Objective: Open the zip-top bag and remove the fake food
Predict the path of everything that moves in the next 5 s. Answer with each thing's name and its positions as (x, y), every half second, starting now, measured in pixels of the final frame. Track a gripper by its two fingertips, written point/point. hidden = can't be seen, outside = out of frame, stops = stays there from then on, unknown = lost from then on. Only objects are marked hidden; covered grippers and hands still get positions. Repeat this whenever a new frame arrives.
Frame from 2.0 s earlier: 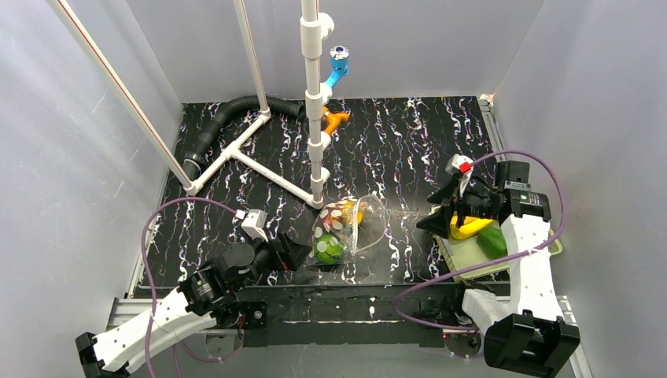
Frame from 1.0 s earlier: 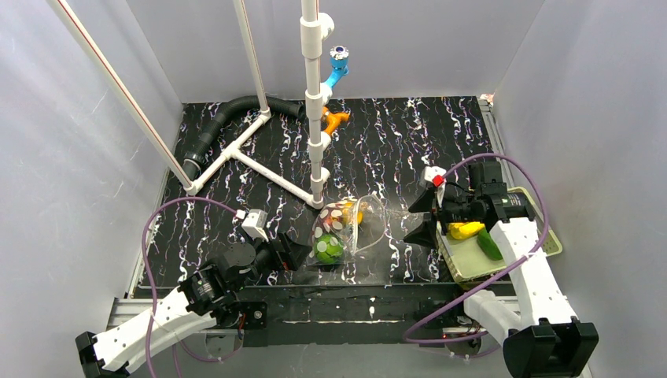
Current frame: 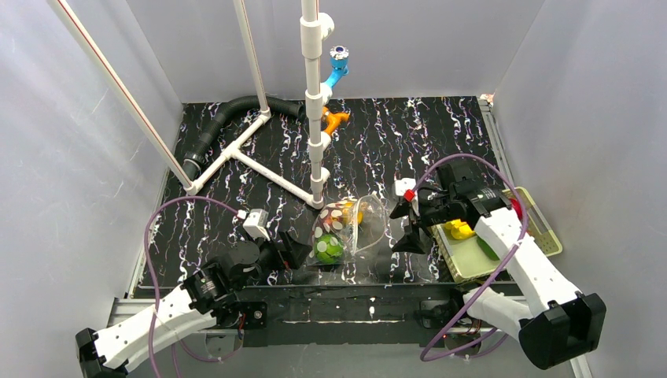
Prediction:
yellow-orange fake food piece: (352, 213) (352, 213) (349, 212) (344, 212) (338, 213) stops
robot's left gripper: (288, 245)/(311, 246) (290, 241)/(314, 240) (299, 234)/(321, 234) (303, 239)/(321, 240) (294, 248)/(309, 249) (297, 259)/(306, 259) (303, 258)/(312, 258) (308, 258)/(316, 259) (311, 259)/(319, 260) (318, 259)/(326, 260) (324, 258)/(332, 260)
robot's right gripper: (391, 248)/(390, 218) (381, 245)/(379, 216) (364, 225)/(368, 212) (352, 237)/(356, 225) (348, 241)/(353, 229) (347, 243)/(351, 231) (345, 248)/(349, 234) (345, 250)/(348, 236) (344, 251)/(348, 237) (342, 260)/(347, 241) (338, 256)/(342, 239)

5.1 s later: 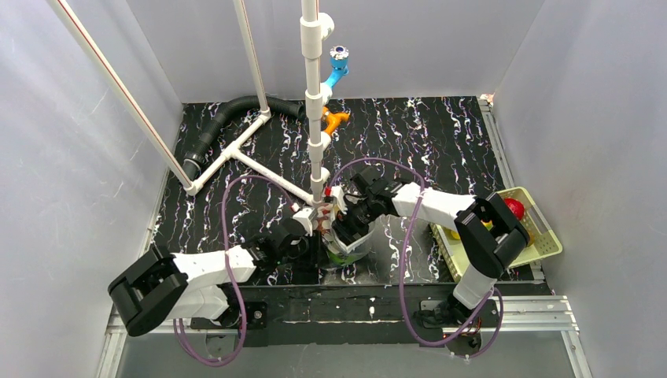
round green fake fruit: (342, 252) (345, 251) (351, 250) (358, 248) (361, 246) (361, 243) (361, 240) (361, 238) (364, 230) (370, 225) (376, 229)
dark red fake fruit: (325, 222) (325, 223) (328, 234) (331, 244) (332, 246) (331, 242) (332, 237) (332, 232) (329, 232) (322, 237) (318, 236)
yellow-orange fake food piece: (335, 216) (335, 217) (338, 220) (342, 224) (346, 225) (346, 223) (347, 220) (348, 216) (346, 217) (341, 222) (336, 222)
robot's left gripper: (323, 258)/(331, 260) (322, 257)/(330, 258) (311, 254)/(318, 255) (308, 254)/(316, 255) (306, 253)/(317, 254) (306, 251)/(325, 254) (316, 257)/(332, 260) (325, 251)/(338, 243) (335, 253)/(335, 253) (320, 261)/(320, 261) (305, 259)/(305, 258)
robot's right gripper: (338, 256)/(343, 239) (339, 255)/(344, 237) (349, 249)/(351, 231) (357, 249)/(356, 231) (361, 247)/(359, 229) (358, 241)/(358, 224) (356, 234)/(359, 217) (355, 233)/(359, 217) (355, 234)/(359, 218) (362, 221)/(370, 208) (367, 227)/(371, 211)

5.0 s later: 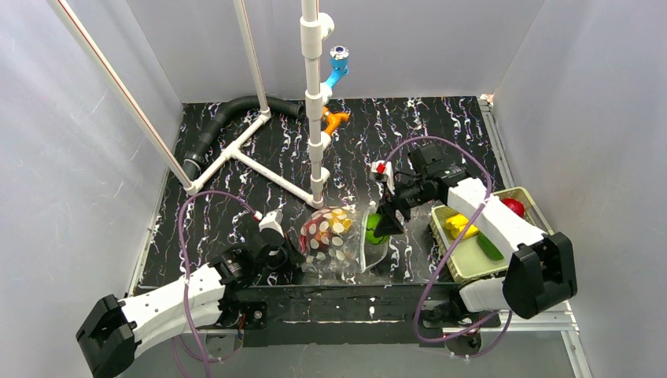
round green fake fruit: (376, 229) (401, 216) (433, 207) (471, 202) (499, 205) (504, 210) (497, 214) (489, 212) (479, 213) (474, 215) (481, 212)
robot's left gripper: (303, 258)/(304, 258) (302, 257)/(306, 256) (298, 256)/(309, 253) (294, 256)/(311, 251) stops
robot's right gripper: (374, 232)/(376, 214) (399, 223)/(405, 203) (428, 210)/(442, 194) (462, 202)/(483, 192) (493, 200)/(518, 195) (493, 207)/(518, 203) (489, 210)/(518, 205) (485, 204)/(514, 198) (476, 198)/(503, 191) (461, 195)/(484, 186) (431, 200)/(449, 183)

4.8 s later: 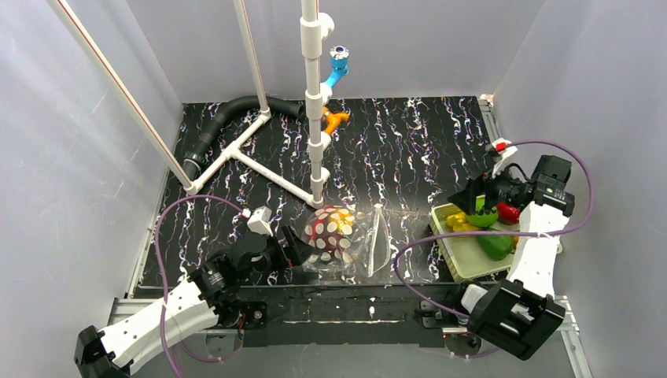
robot's right gripper: (449, 196)/(470, 183) (417, 206)/(431, 186) (398, 219)/(406, 194) (394, 226)/(401, 201) (394, 228)/(400, 204) (393, 230)/(398, 204) (390, 236)/(393, 209) (386, 244)/(387, 216) (384, 251)/(381, 221) (380, 249)/(378, 218) (378, 247)/(377, 217)

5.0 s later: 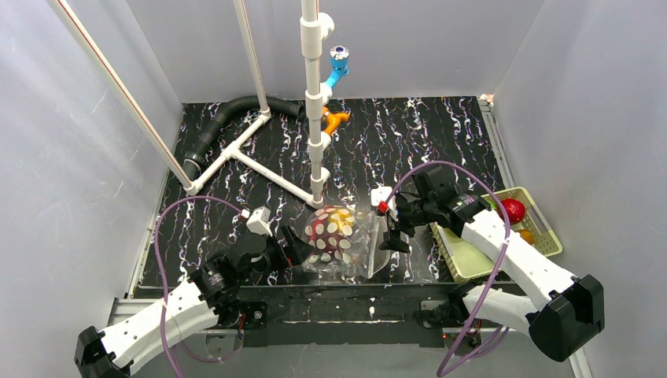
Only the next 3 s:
robot's left gripper: (291, 252)/(313, 247) (292, 250)/(314, 245) (293, 248)/(314, 242) (293, 244)/(313, 238) (294, 241)/(313, 236) stops

